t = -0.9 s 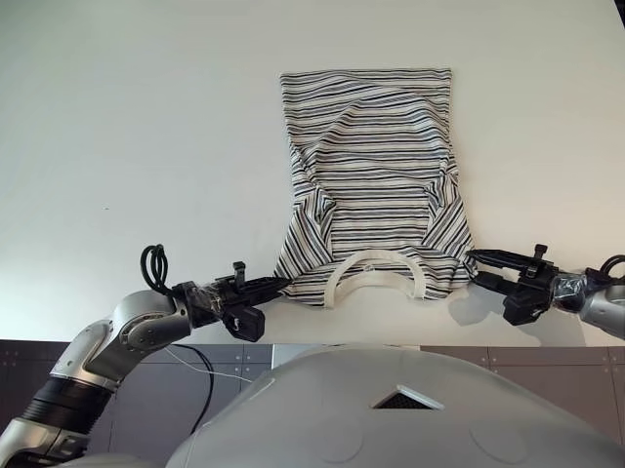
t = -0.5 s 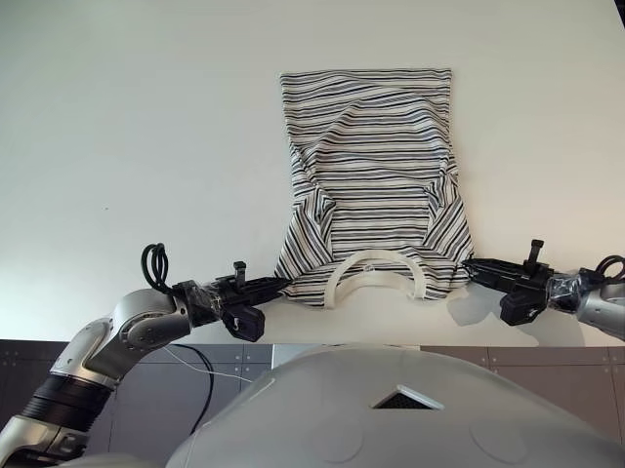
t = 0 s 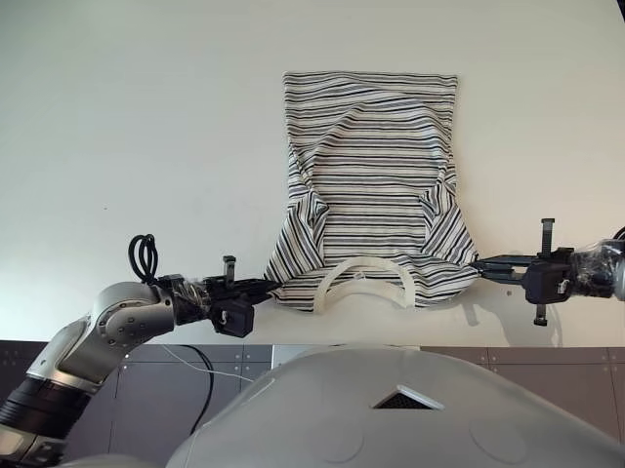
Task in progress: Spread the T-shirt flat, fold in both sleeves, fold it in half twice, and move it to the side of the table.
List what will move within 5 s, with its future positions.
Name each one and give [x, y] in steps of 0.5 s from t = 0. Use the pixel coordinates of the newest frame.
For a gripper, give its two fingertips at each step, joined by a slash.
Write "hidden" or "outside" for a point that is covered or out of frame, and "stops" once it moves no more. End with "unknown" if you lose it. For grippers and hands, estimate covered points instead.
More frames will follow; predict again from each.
striped T-shirt: [372, 193] [379, 233] [379, 189] [379, 162] [381, 163] [379, 177] [354, 187] [335, 176] stops
left gripper: [282, 284]/[281, 287] [274, 302]/[272, 313] [281, 169]/[283, 180] [267, 67]/[280, 81] [283, 99]/[297, 119] [333, 184]/[332, 208] [292, 144]/[291, 168] [259, 123]/[264, 152] [269, 210]/[271, 239] [278, 233]/[276, 252] [283, 236]/[280, 244]
right gripper: [470, 263]/[473, 270] [504, 292]/[509, 302] [488, 179]/[489, 188] [479, 97]/[470, 110] [472, 91]/[458, 116] [444, 153]/[443, 183] [399, 214]/[406, 242] [422, 188]/[419, 221] [427, 199]/[418, 230] [417, 211]/[411, 242] [405, 220]/[403, 253]

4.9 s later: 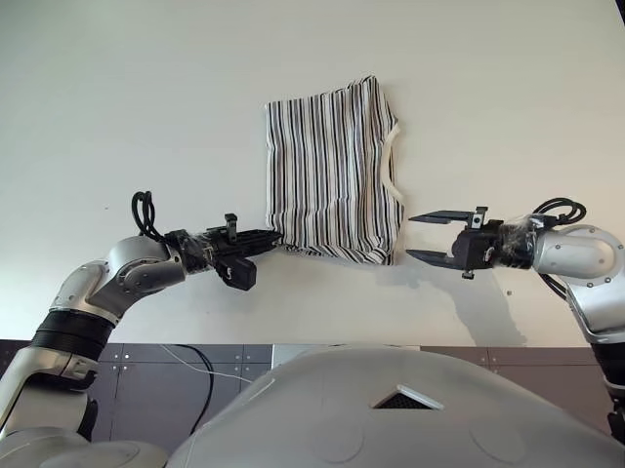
striped T-shirt: [333, 176] [333, 176] [333, 177] [333, 177] [342, 187] [352, 197] [360, 204] [356, 192] [355, 189] [355, 183] [478, 147]
left gripper: [282, 234]/[279, 243] [286, 245]/[284, 251] [288, 248]/[286, 254] [289, 251]/[287, 257] [289, 229]/[288, 237] [290, 207]/[289, 216] [293, 186]/[293, 195] [284, 158]/[291, 172] [313, 169]/[318, 186] [302, 179]/[306, 195] [279, 139]/[289, 154]
right gripper: [408, 218]/[404, 251] [392, 227]/[397, 262] [386, 236]/[392, 258] [381, 245]/[386, 254] [390, 209]/[393, 219] [400, 173]/[400, 185] [404, 144]/[401, 156] [393, 115]/[388, 129] [367, 137]/[365, 154] [362, 151]/[361, 166] [486, 150]/[483, 164]

